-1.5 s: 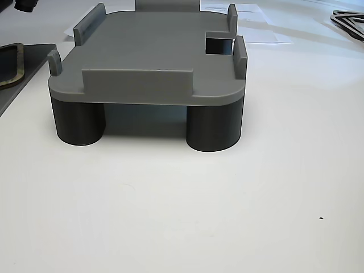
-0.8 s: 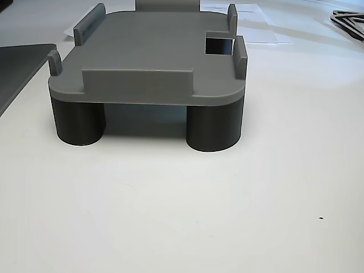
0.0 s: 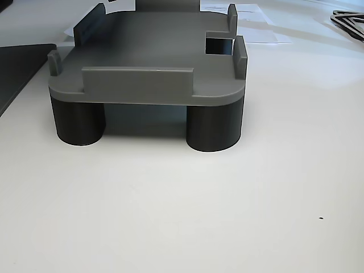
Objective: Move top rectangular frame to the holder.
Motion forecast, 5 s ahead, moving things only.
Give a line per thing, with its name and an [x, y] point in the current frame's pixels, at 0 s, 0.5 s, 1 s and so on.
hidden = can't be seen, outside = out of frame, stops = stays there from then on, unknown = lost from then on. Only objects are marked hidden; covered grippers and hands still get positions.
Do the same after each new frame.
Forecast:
black rectangular frame with tan adhesive backing: hidden hidden hidden [158, 23] [156, 27] [155, 31] [155, 36] [155, 41] stops

